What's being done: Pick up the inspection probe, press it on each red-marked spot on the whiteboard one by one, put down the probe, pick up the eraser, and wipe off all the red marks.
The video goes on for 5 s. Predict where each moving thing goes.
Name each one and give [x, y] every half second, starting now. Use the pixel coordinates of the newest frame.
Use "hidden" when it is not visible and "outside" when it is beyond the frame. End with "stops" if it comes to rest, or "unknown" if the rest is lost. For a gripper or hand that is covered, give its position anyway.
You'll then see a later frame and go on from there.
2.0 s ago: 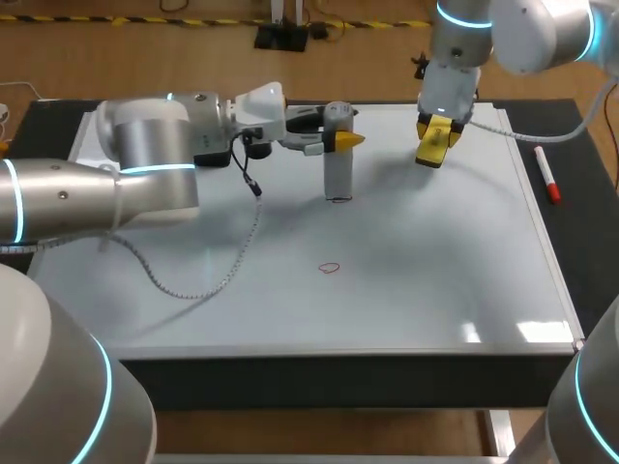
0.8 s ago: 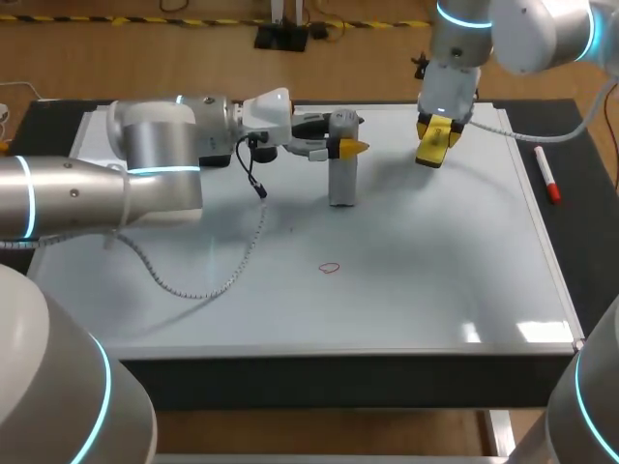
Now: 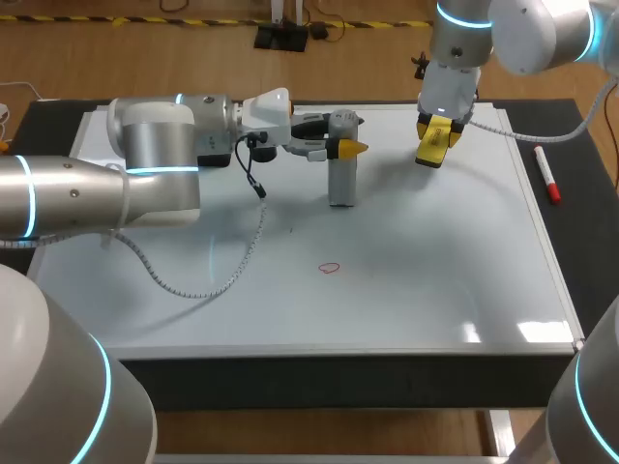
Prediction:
gray inspection probe: [342, 158] [339, 154] [295, 136] [231, 136] [171, 152] [140, 162] stops
yellow whiteboard eraser: [435, 141] [435, 141] [435, 141] [435, 141] [435, 141] [431, 143] [412, 150] [374, 169] [338, 188] [324, 197] [324, 200]
robot's left gripper: [357, 132] [354, 126] [306, 107] [239, 105] [174, 121] [144, 131] stops
robot's right gripper: [438, 139] [438, 139] [438, 139] [438, 139] [438, 139] [438, 139] [418, 145] [371, 167] [337, 182] [324, 191] [324, 193]

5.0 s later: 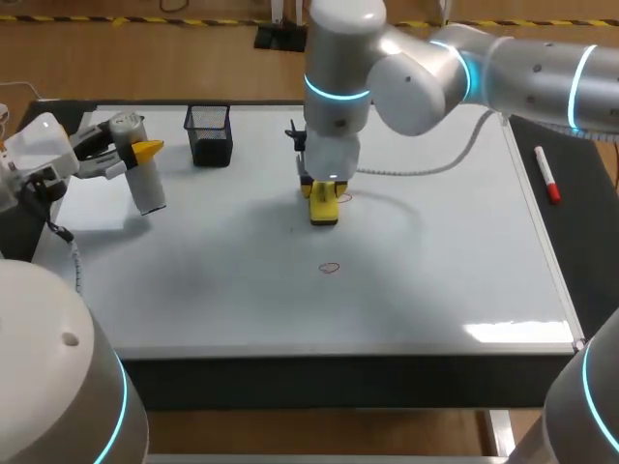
gray inspection probe: [137, 162] [137, 162] [137, 162] [137, 162] [137, 162] [137, 162] [137, 162] [137, 162] [180, 172] [251, 199] [301, 211]
yellow whiteboard eraser: [324, 200] [336, 197] [352, 194] [369, 185] [398, 165] [422, 146] [433, 134] stops
robot's left gripper: [143, 131] [143, 131] [143, 131] [143, 131] [143, 131] [143, 131] [143, 131] [143, 131] [187, 141] [260, 170] [315, 183]
robot's right gripper: [324, 193] [336, 193] [354, 190] [367, 185] [395, 160] [430, 139] [433, 131] stops

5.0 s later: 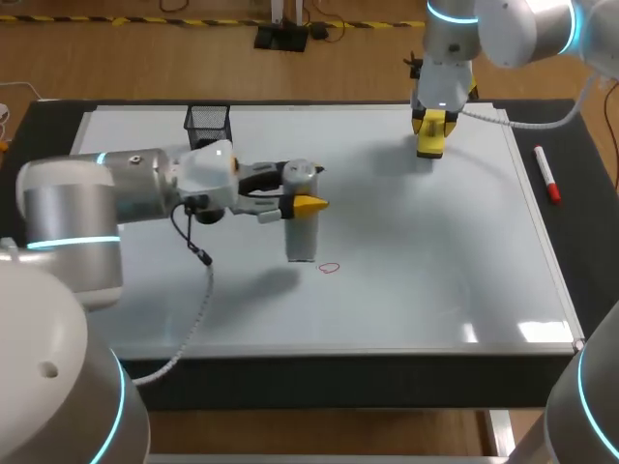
gray inspection probe: [301, 211] [315, 217] [325, 223] [327, 225] [329, 226] [329, 226] [329, 226] [296, 200] [254, 181] [197, 170] [169, 167]
robot's left gripper: [315, 183] [339, 189] [340, 194] [343, 198] [344, 201] [345, 201] [345, 200] [325, 182] [259, 148] [194, 137] [174, 138]

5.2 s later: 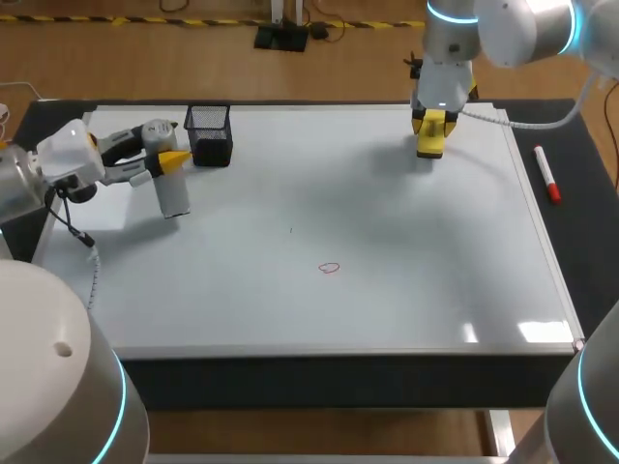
yellow whiteboard eraser: [431, 133] [421, 144] [394, 176] [362, 213] [333, 243] [317, 259] [313, 265] [315, 267] [327, 266] [343, 262] [354, 250]
robot's right gripper: [433, 130] [421, 141] [393, 172] [360, 210] [333, 234] [315, 249] [312, 256] [313, 259] [326, 258] [346, 254] [353, 242]

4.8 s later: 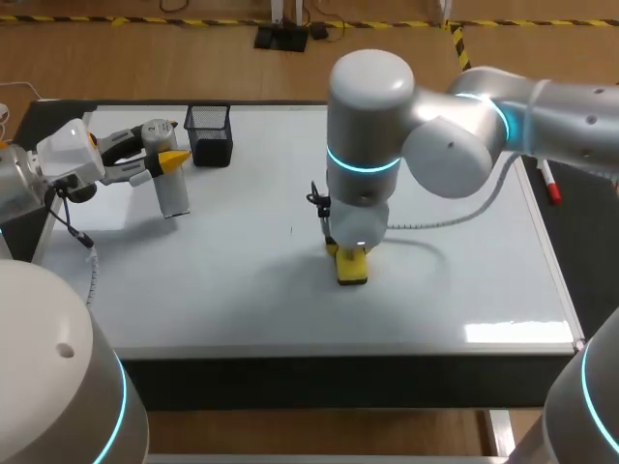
yellow whiteboard eraser: [350, 259] [359, 237] [368, 231] [372, 206] [379, 170] [382, 154] stops
robot's right gripper: [350, 250] [358, 229] [368, 223] [372, 198] [380, 162] [384, 146] [384, 148] [386, 148] [385, 148] [396, 136] [414, 112]

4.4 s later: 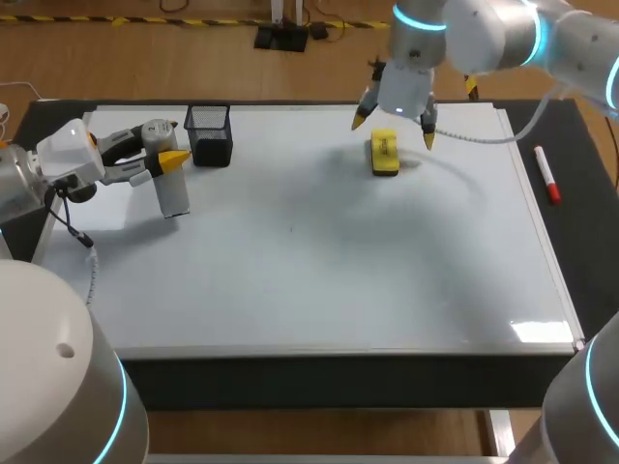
gray inspection probe: [166, 168] [166, 168] [166, 168] [166, 168] [166, 168] [157, 137] [157, 97] [165, 73] [180, 74] [195, 75] [198, 81]
robot's left gripper: [173, 138] [173, 138] [173, 138] [173, 138] [173, 138] [166, 109] [158, 59] [172, 35] [195, 34] [202, 42] [204, 50]
robot's right gripper: [392, 139] [409, 118] [434, 94] [439, 89] stops

